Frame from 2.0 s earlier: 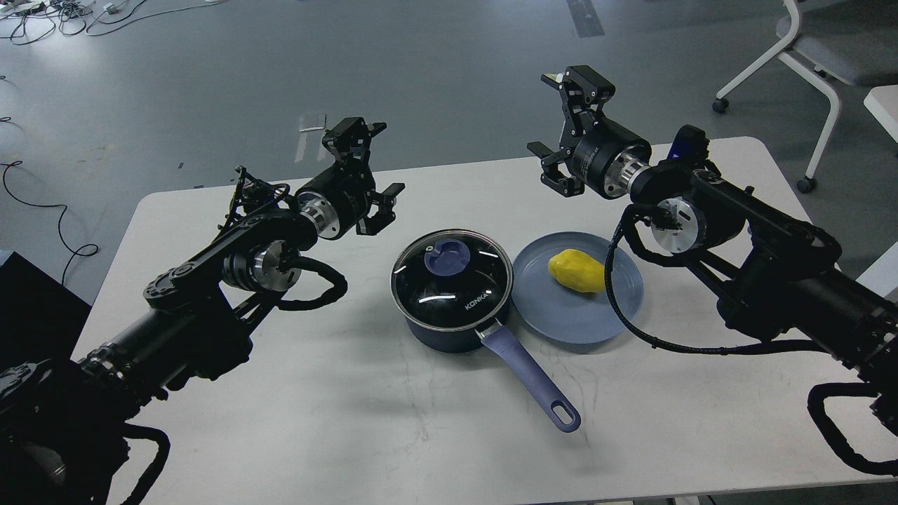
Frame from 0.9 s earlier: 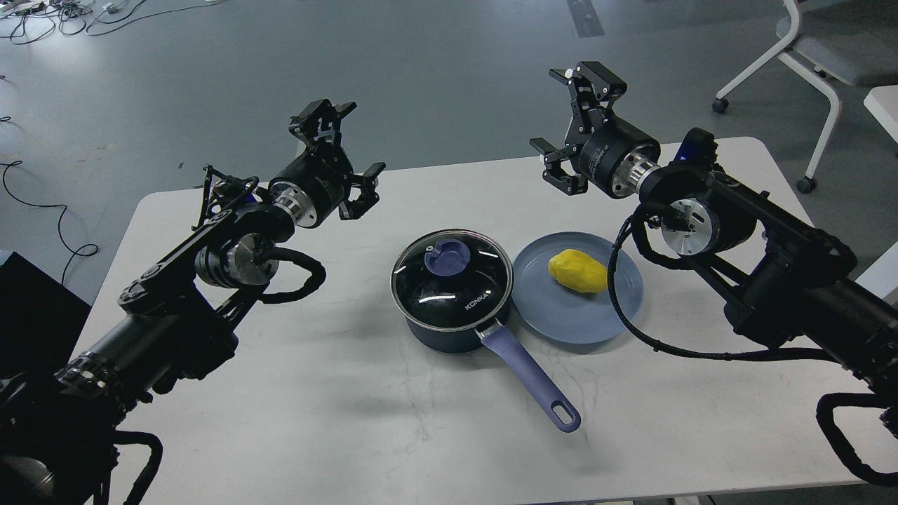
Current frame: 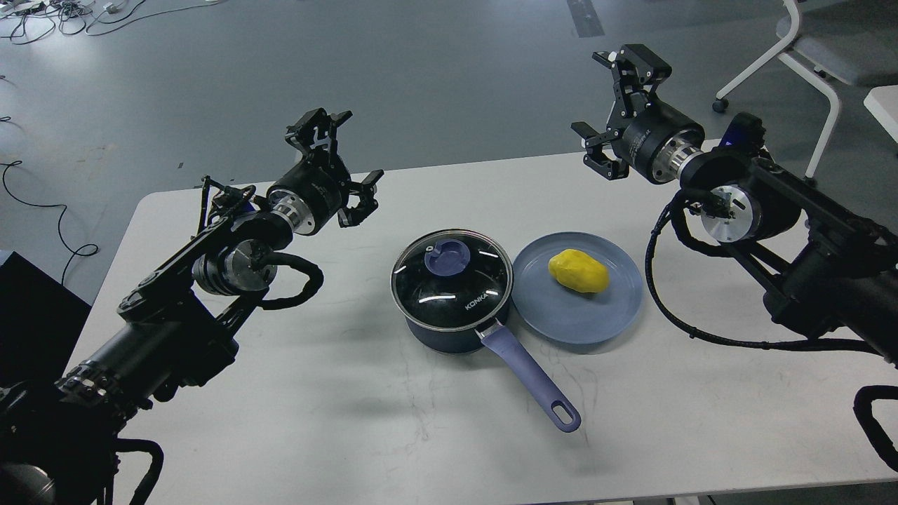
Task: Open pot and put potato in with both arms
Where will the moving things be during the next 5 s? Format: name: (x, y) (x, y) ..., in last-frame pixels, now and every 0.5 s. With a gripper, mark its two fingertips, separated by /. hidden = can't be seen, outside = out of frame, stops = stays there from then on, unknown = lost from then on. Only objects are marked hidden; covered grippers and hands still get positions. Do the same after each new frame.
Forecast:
robot's left gripper: (347, 112)/(379, 165) (352, 95)/(356, 147) (426, 179)/(378, 161) (467, 255)/(424, 216) (503, 267)/(462, 224) (505, 280)/(465, 236) (498, 279)/(459, 236) (496, 280)/(456, 238) (491, 281)/(453, 242) (481, 270)/(469, 257) (479, 237)/(466, 225)
robot's right gripper: (597, 53)/(575, 119) (612, 47)/(588, 113) (649, 57)/(624, 122) (653, 90)/(629, 151) (659, 96)/(635, 157) (661, 97)/(637, 158) (660, 99)/(637, 159) (662, 102)/(639, 162) (664, 108)/(640, 167) stops

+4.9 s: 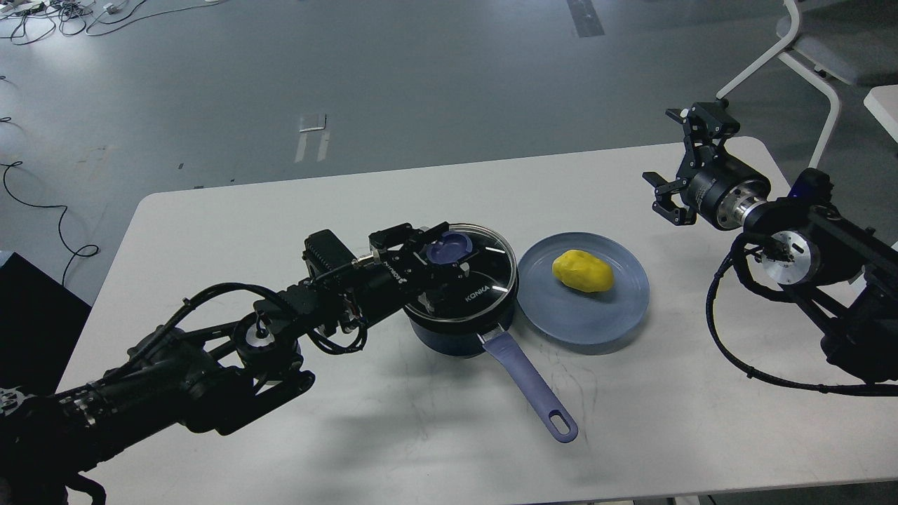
glass lid with blue knob: (455, 272) (402, 183) (299, 291) (306, 302) (313, 311) stops
yellow potato: (584, 271) (584, 271) (584, 271) (584, 271) (584, 271) (584, 271) (584, 271) (584, 271) (543, 252) (485, 227) (441, 258)
robot's left gripper: (479, 248)/(466, 236) (410, 156)/(396, 146) (318, 261)/(305, 254) (333, 290)/(316, 283) (340, 293)/(300, 281) (286, 129)/(252, 144) (263, 44)/(282, 107) (242, 55)/(265, 118) (227, 66)/(249, 128) stops
robot's right gripper: (667, 109)/(643, 167) (664, 102)/(640, 162) (661, 107)/(638, 166) (657, 113)/(635, 171) (656, 114)/(634, 173) (624, 120)/(632, 169) (592, 251)/(629, 232) (568, 276)/(598, 246) (558, 284)/(573, 266) (490, 197)/(505, 178) (431, 285)/(458, 243)

